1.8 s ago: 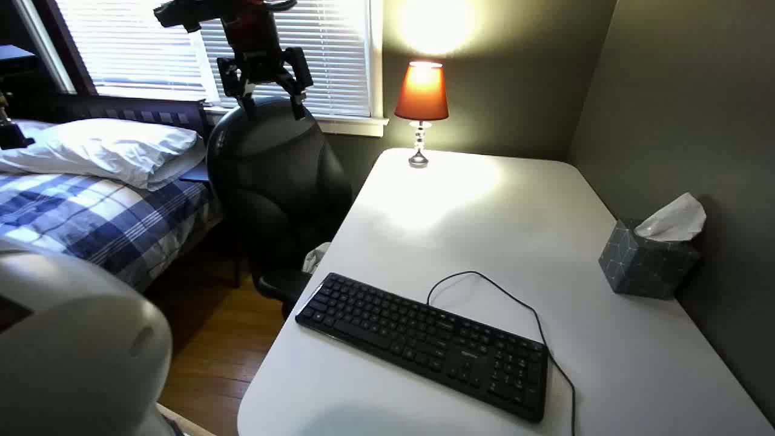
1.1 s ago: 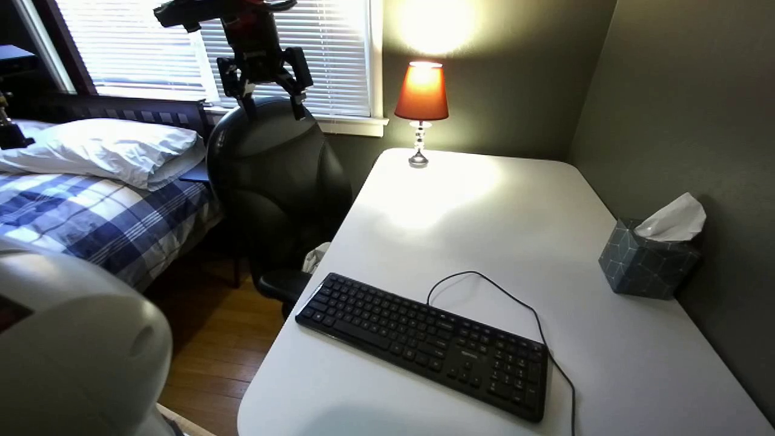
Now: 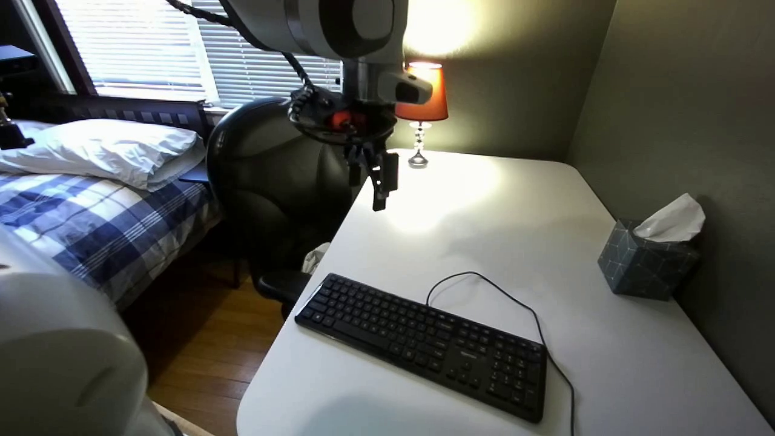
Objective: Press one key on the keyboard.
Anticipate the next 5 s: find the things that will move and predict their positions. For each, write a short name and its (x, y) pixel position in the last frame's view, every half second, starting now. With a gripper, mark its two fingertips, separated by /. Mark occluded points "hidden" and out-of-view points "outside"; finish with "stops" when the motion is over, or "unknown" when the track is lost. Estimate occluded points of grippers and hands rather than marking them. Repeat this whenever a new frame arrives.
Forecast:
gripper: (381, 209)/(357, 187) (397, 247)/(384, 218) (398, 255)/(388, 225) (400, 281)/(404, 249) (421, 300)/(434, 267) (454, 330)/(462, 295) (457, 351)/(465, 314) (453, 373)/(460, 349) (453, 362)/(453, 361) (455, 369)/(456, 368) (460, 369)/(460, 369)

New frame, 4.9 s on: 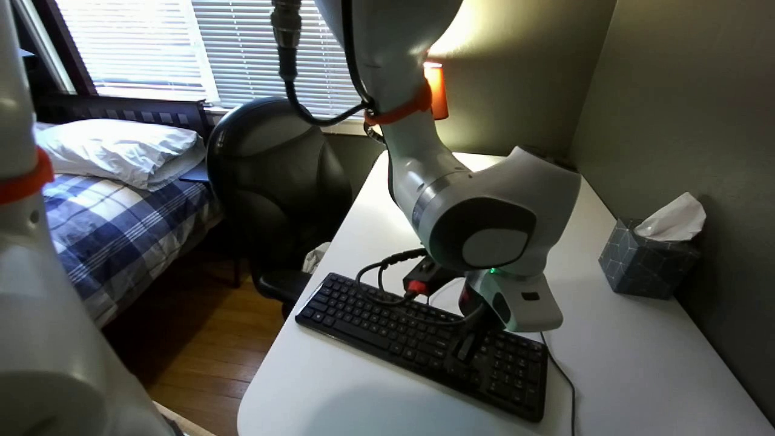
gripper: (459, 369)/(460, 369) (463, 373)/(463, 372) (466, 380)/(466, 379) (467, 381)/(468, 380) (459, 381)/(459, 380) (458, 374)/(458, 373) (458, 367)/(458, 366) (454, 367)/(454, 366) (452, 368)/(452, 368) (460, 371)/(460, 370) (473, 378)/(473, 377)

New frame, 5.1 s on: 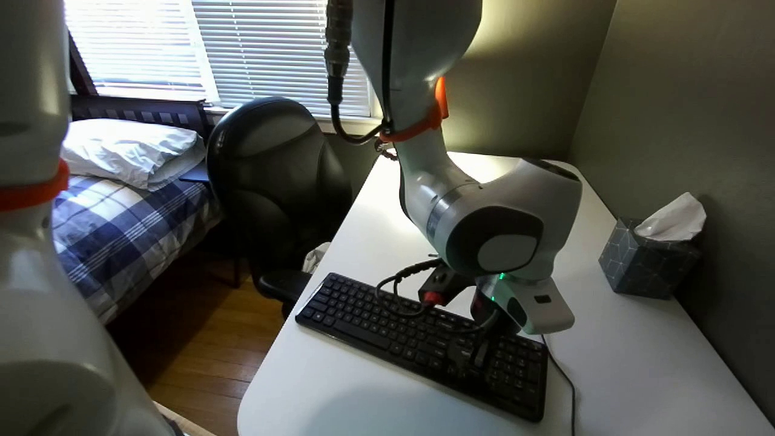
gripper: (473, 378)/(473, 377) (471, 378)/(471, 378) (462, 382)/(462, 381) (462, 376)/(462, 376) (462, 376)/(463, 376) (463, 375)/(463, 375) (463, 377)/(463, 376) (463, 377)/(463, 376) (466, 373)/(466, 372) (484, 379)/(489, 356) (549, 394)/(533, 342)

